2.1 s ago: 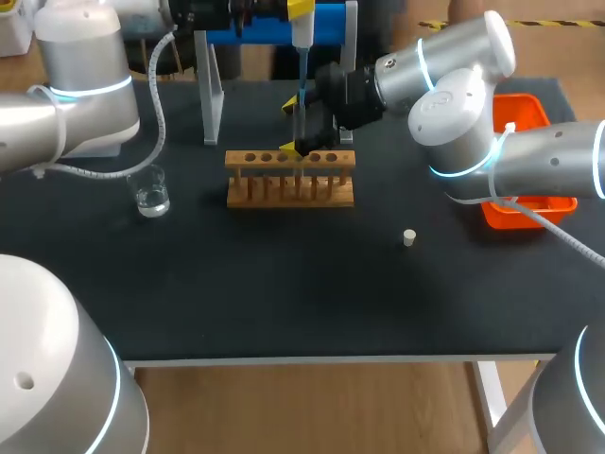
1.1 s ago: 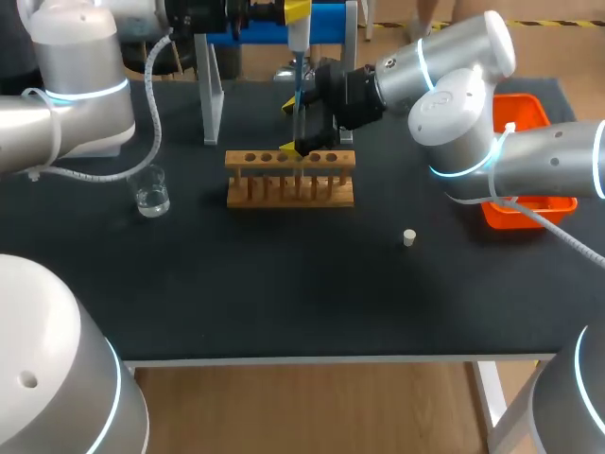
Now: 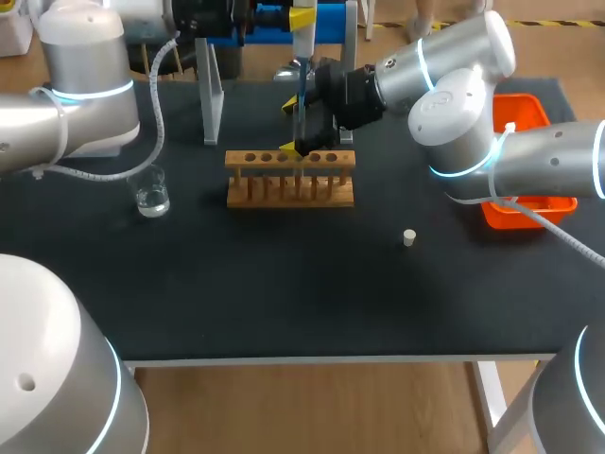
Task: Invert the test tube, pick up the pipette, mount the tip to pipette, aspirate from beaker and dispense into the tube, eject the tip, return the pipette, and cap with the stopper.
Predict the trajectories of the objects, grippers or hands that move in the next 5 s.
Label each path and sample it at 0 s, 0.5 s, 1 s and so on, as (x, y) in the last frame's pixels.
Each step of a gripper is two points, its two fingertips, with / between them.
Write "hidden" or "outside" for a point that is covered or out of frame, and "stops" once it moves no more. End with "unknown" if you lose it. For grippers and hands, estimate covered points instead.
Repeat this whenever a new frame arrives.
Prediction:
white pipette with blue tip: (303, 29) (302, 34) (302, 37) (301, 38) (300, 40) stops
robot's left gripper: outside/(316, 10) (314, 5)/(314, 16) (314, 8)/(314, 18) (313, 9)/(313, 19) (312, 11)/(312, 21) stops
robot's right gripper: (279, 150)/(281, 114) (279, 150)/(281, 114) (279, 150)/(281, 114) (279, 150)/(281, 114) (279, 150)/(281, 114) (279, 150)/(281, 114) (279, 150)/(281, 114) (279, 150)/(281, 114) (279, 150)/(281, 114) (282, 147)/(284, 112) (313, 136)/(318, 101)

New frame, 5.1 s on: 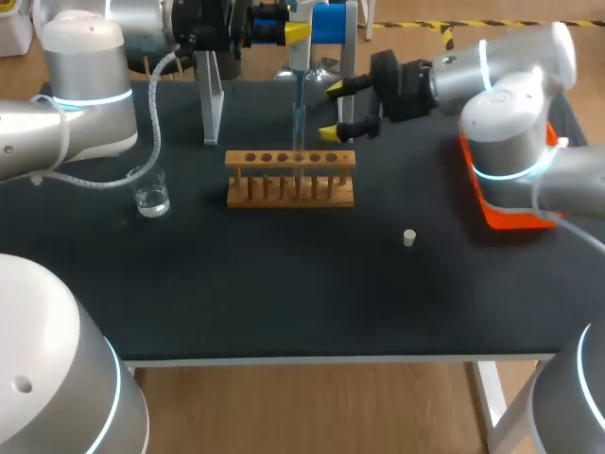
robot's right gripper: (319, 132)/(324, 97) (348, 101)/(357, 66) (372, 60)/(382, 24) (373, 26)/(378, 1) outside outside outside outside outside outside outside

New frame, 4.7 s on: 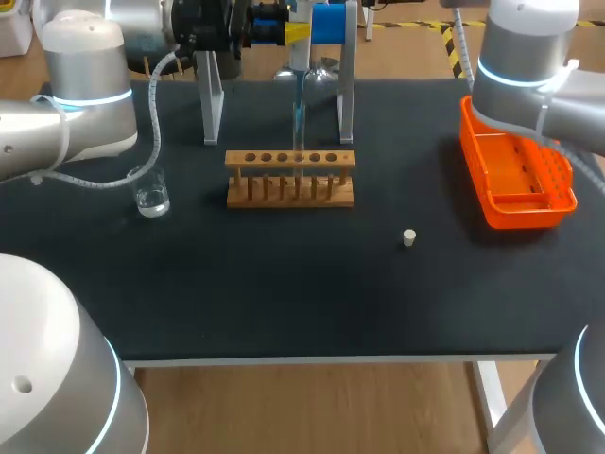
robot's right gripper: outside outside outside outside outside outside (372, 43)/(374, 6) (341, 101)/(340, 66) (318, 125)/(314, 91) (300, 141)/(296, 108) (286, 151)/(285, 118)

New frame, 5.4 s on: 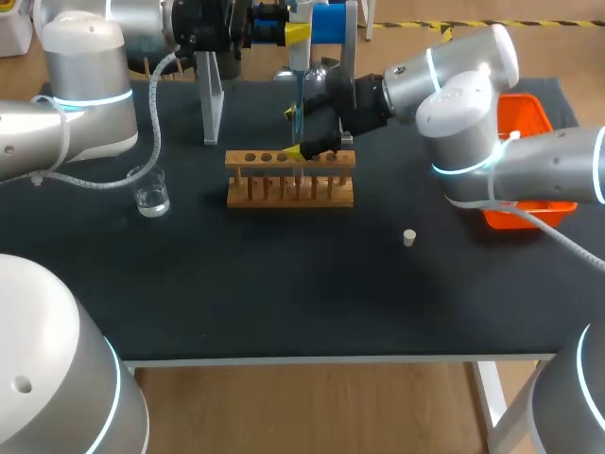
white pipette with blue tip: (300, 43) (300, 43) (300, 43) (300, 43) (300, 42) (300, 37) (301, 31) (303, 26) (305, 22) (309, 16) (312, 10)
robot's left gripper: (312, 15)/(311, 25) (312, 15)/(311, 25) (312, 15)/(311, 25) (312, 15)/(311, 25) (312, 15)/(311, 25) (313, 9)/(312, 19) (315, 2)/(314, 13) outside/(316, 8) outside/(319, 1) outside outside

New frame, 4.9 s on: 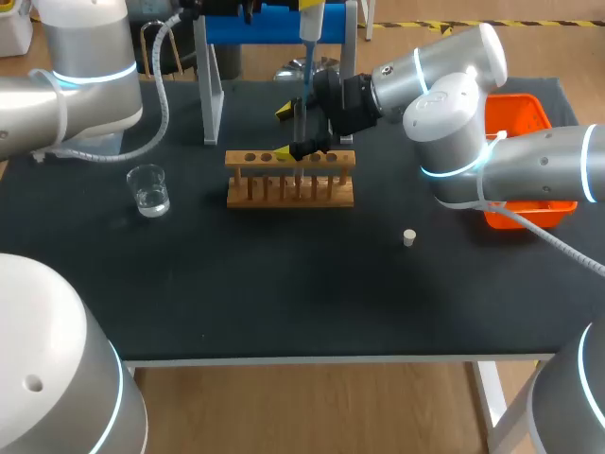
white pipette with blue tip: (311, 11) (314, 4) (287, 13) (274, 52) (281, 103) (299, 108) stops
robot's left gripper: outside outside outside (274, 34)/(275, 45) (291, 75)/(293, 86) (309, 79)/(311, 91) stops
robot's right gripper: (273, 154)/(274, 120) (273, 154)/(274, 120) (273, 154)/(274, 120) (273, 154)/(274, 120) (273, 154)/(274, 120) (273, 154)/(274, 120) (273, 154)/(274, 120) (293, 154)/(295, 120) (336, 150)/(337, 117) (352, 150)/(345, 112) (328, 142)/(321, 112)

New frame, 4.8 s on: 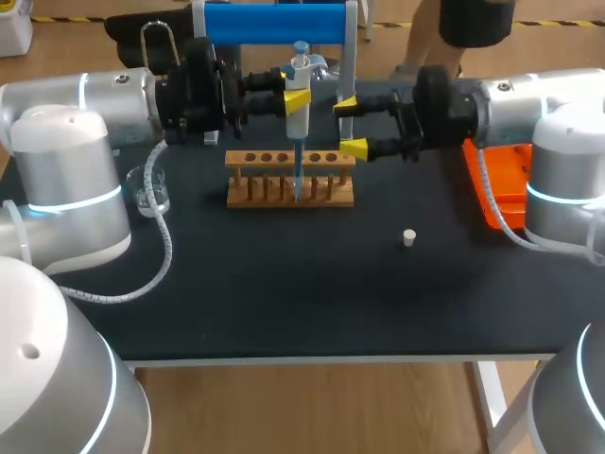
white pipette with blue tip: (298, 108) (298, 108) (298, 108) (298, 108) (298, 108) (298, 108) (298, 108) (298, 107) (299, 106) (319, 103) (377, 88)
robot's left gripper: (308, 79)/(310, 90) (308, 79)/(310, 90) (308, 79)/(310, 90) (308, 79)/(310, 90) (308, 79)/(310, 90) (308, 79)/(310, 90) (308, 79)/(310, 90) (309, 78)/(311, 89) (308, 78)/(311, 89) (306, 65)/(313, 104) (306, 65)/(313, 105)
robot's right gripper: (337, 145)/(331, 114) (317, 135)/(311, 107) (302, 128)/(298, 105) (293, 127)/(290, 108) (287, 125)/(286, 107) (283, 123)/(283, 104) (278, 118)/(277, 100) (280, 116)/(278, 105) (280, 118)/(278, 107) (301, 117)/(297, 107) (362, 101)/(356, 92)

